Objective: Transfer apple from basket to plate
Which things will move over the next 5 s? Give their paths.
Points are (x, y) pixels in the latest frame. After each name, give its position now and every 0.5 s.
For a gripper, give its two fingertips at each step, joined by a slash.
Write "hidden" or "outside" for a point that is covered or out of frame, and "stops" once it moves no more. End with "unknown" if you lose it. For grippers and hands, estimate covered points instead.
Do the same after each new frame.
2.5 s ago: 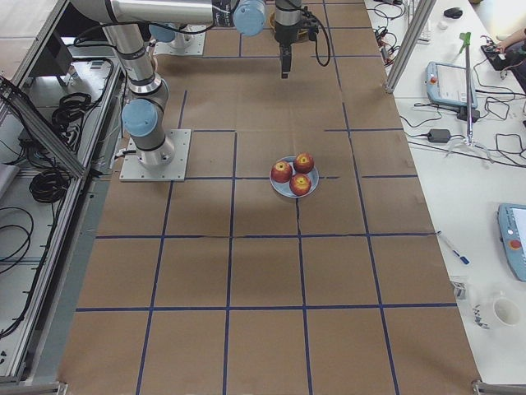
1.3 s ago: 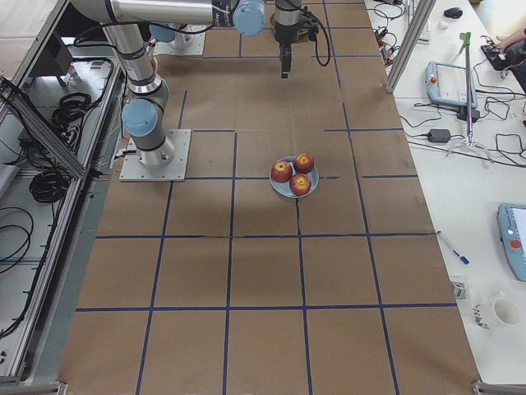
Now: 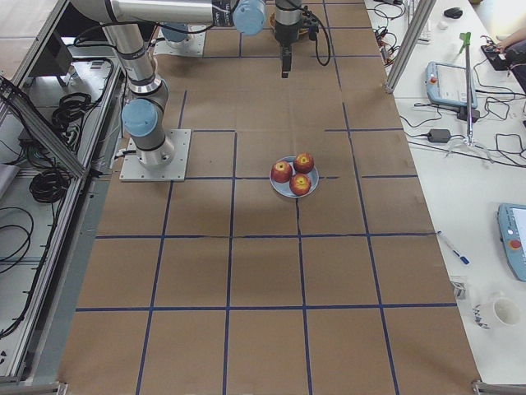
red-yellow apple: hidden hidden hidden hidden hidden hidden hidden (297, 67) (295, 77) (293, 83) (293, 83)
robot's left gripper: outside/(282, 8) (300, 11)/(294, 20) (300, 18)/(295, 28) (298, 23)/(294, 32) (298, 24)/(296, 30) (303, 25)/(301, 31) (302, 46)/(301, 52) (295, 75)/(294, 81) (294, 82)/(294, 89) (295, 83)/(294, 90) (296, 74)/(295, 86)

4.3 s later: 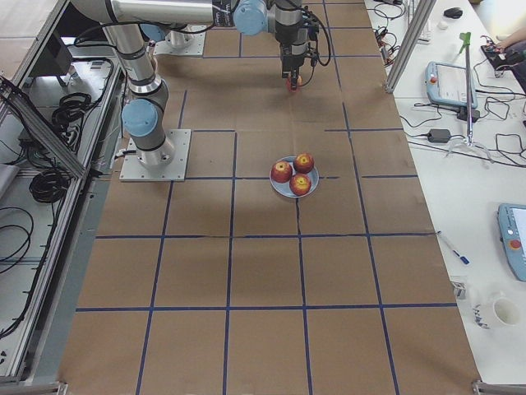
robot's left gripper: (295, 83)/(294, 90) (296, 78)/(295, 89) (295, 56)/(293, 68) (283, 13)/(279, 24) outside stops
robot's right gripper: (284, 61)/(285, 78) (284, 61)/(285, 78) (283, 61)/(285, 78) (283, 60)/(284, 77) (288, 58)/(288, 75) (291, 54)/(291, 68) (294, 60)/(293, 74) (295, 75)/(294, 88) (294, 82)/(294, 94) (297, 80)/(296, 88) (303, 82)/(303, 90)

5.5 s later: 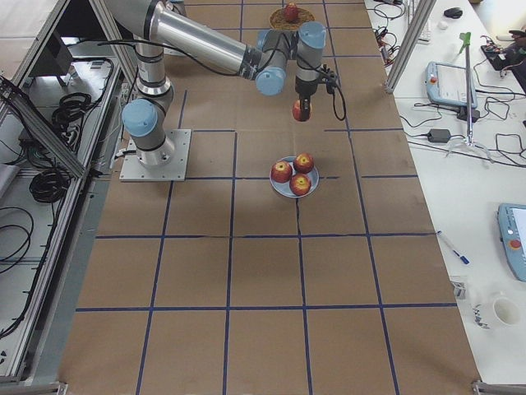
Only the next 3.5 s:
red-yellow apple: (302, 110) (297, 140) (295, 162) stops
robot's right gripper: (302, 114)/(303, 124) (295, 152)/(296, 163) (294, 163)/(296, 174) (297, 163)/(299, 174) (301, 155)/(304, 174) (303, 119)/(307, 138) (285, 74)/(286, 92) (279, 63)/(280, 79)

